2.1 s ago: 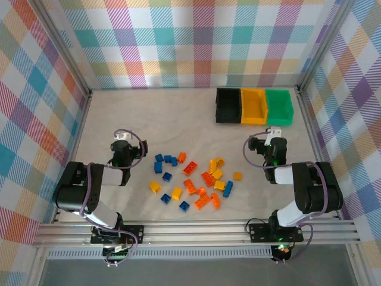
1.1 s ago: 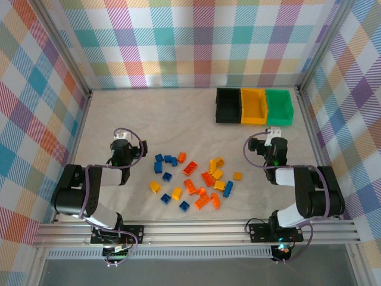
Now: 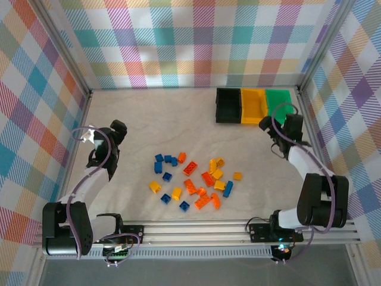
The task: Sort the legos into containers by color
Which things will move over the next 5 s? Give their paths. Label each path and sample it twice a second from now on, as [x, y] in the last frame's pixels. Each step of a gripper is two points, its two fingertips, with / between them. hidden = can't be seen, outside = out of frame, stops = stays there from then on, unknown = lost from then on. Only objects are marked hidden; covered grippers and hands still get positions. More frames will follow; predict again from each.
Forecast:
black bin: [229, 105] [229, 105] [229, 105] [229, 105] [229, 105] [215, 111] [201, 116] [188, 122] [178, 128] [169, 134] [169, 135]
yellow bin: [254, 106] [254, 106] [254, 106] [254, 106] [254, 106] [240, 112] [226, 118] [214, 123] [205, 128] [197, 132] [196, 133]
green bin: [279, 107] [279, 107] [279, 107] [279, 107] [279, 107] [266, 113] [253, 119] [241, 124] [231, 128] [224, 132] [222, 132]
robot's left gripper: [106, 140]/[117, 124] [127, 135]/[139, 122] [134, 138]/[146, 126] [136, 138]/[148, 126] [136, 137]/[149, 125] [137, 137]/[149, 125] [134, 139]/[147, 126] [133, 146]/[146, 134] [133, 148]/[146, 136] stops
robot's right gripper: [264, 123]/[278, 136] [264, 110]/[276, 116] [262, 101]/[273, 105] [254, 105]/[266, 108] [237, 98]/[248, 101] [237, 110]/[242, 111] [219, 117]/[223, 118] [192, 128]/[197, 129] [181, 136]/[186, 136] stops

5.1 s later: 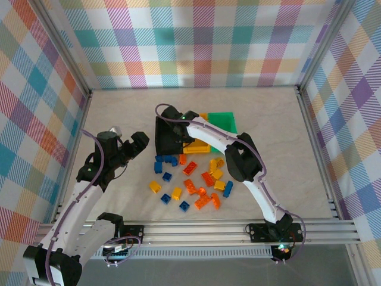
long blue lego brick: [228, 189] [228, 189] [228, 189] [228, 189] [230, 190] hidden hidden hidden hidden [224, 133] [224, 133]
robot's left gripper: [133, 150]/[146, 137] [133, 150]/[146, 137] [134, 149]/[148, 136] [137, 156]/[149, 143] [137, 156]/[150, 144] [138, 157]/[150, 144] [138, 158]/[151, 145] [138, 158]/[151, 145] [139, 161]/[152, 149] [139, 163]/[152, 151] [138, 165]/[152, 152]
robot's right gripper: [179, 139]/[185, 139] [170, 132]/[184, 132] [191, 137]/[206, 136] [224, 185]/[238, 184] [222, 191]/[234, 190] [229, 193]/[236, 193] [229, 169]/[234, 169] [220, 133]/[224, 133] [215, 130]/[227, 131] [224, 155]/[238, 156] [232, 176]/[245, 177]

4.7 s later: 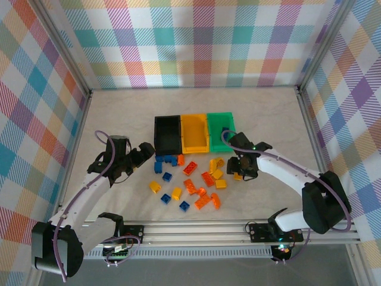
small yellow lego brick: [238, 176] hidden hidden hidden hidden [166, 141] stops
robot's left gripper: [138, 163]/[152, 151] [138, 165]/[153, 152] [139, 166]/[153, 154] [139, 166]/[153, 154] [139, 167]/[153, 155] [142, 168]/[157, 158] [176, 169]/[193, 169] [182, 169]/[195, 173] [184, 169]/[195, 173] [189, 169]/[195, 172] [195, 153]/[201, 154]
robot's right gripper: [231, 170]/[245, 172] [231, 176]/[244, 178] [233, 175]/[239, 176] [187, 139]/[193, 138] [162, 136]/[170, 134] [165, 135]/[178, 131] [211, 144]/[224, 144] [225, 149]/[239, 151] [228, 147]/[241, 150] stops

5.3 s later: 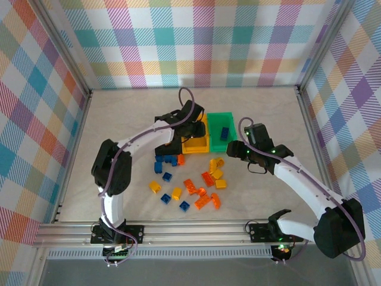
yellow lego brick: [217, 174] [217, 174] [217, 174] [217, 174] [217, 174] [217, 174] hidden hidden [169, 132] stops
robot's left gripper: [196, 131]/[202, 131] [191, 133]/[204, 132] [181, 137]/[201, 134] [160, 159]/[179, 155] [153, 161]/[172, 154] [148, 162]/[167, 154] [134, 168]/[153, 159] [136, 174]/[155, 165] [143, 179]/[159, 173] [147, 188]/[162, 185] [149, 187]/[158, 185]
robot's right gripper: [230, 149]/[244, 152] [231, 149]/[244, 152] [218, 164]/[231, 165] [213, 178]/[227, 176] [212, 176]/[222, 174] [211, 171]/[220, 169] [168, 138]/[177, 136] [161, 130]/[173, 128] [164, 131]/[177, 128] [179, 140]/[193, 137] [188, 141]/[202, 140]

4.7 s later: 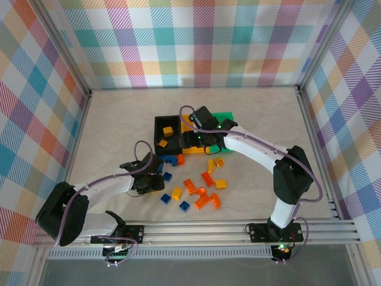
yellow lego brick: [154, 188] [152, 185] [161, 165] [170, 145] [173, 136] [173, 136] [173, 136] [173, 136] [173, 136] hidden hidden
small blue lego brick: [167, 176] [167, 176] [167, 176] [167, 176] [167, 176] hidden hidden hidden hidden hidden [220, 141]
robot's left gripper: [148, 188]/[160, 185] [149, 184]/[158, 182] [163, 142]/[172, 139] [163, 136]/[177, 132] [164, 136]/[183, 131] [155, 184]/[172, 183] [161, 179]/[174, 180] [163, 176]/[172, 177] [172, 164]/[179, 165] [214, 129]/[220, 130] [216, 125]/[231, 126]
robot's right gripper: [184, 142]/[198, 140] [190, 142]/[204, 141] [202, 147]/[216, 146] [207, 152]/[222, 152] [209, 158]/[224, 158] [210, 158]/[225, 158] [213, 158]/[228, 158] [214, 157]/[229, 157] [218, 156]/[233, 157] [225, 161]/[240, 162] [227, 163]/[242, 164]

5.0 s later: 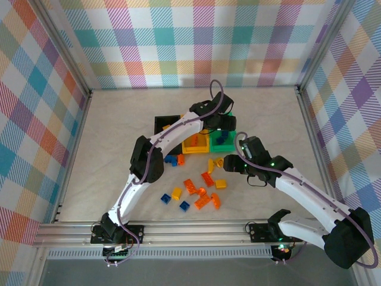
long yellow lego brick: [211, 166] [211, 166] [211, 166] hidden hidden hidden hidden [171, 139] stops
robot's left gripper: [216, 125]/[231, 126] [190, 135]/[212, 135] [156, 164]/[177, 162] [151, 166]/[172, 162] [147, 166]/[167, 161] [139, 173]/[159, 167] [140, 174]/[160, 167] stops
robot's right gripper: [227, 163]/[242, 164] [216, 170]/[230, 170] [205, 166]/[216, 168] [208, 167]/[214, 168] [205, 159]/[209, 159] [166, 141]/[170, 141] [163, 138]/[176, 136] [190, 148]/[205, 145] [214, 160]/[229, 161] [215, 163]/[226, 163] [214, 161]/[222, 160]

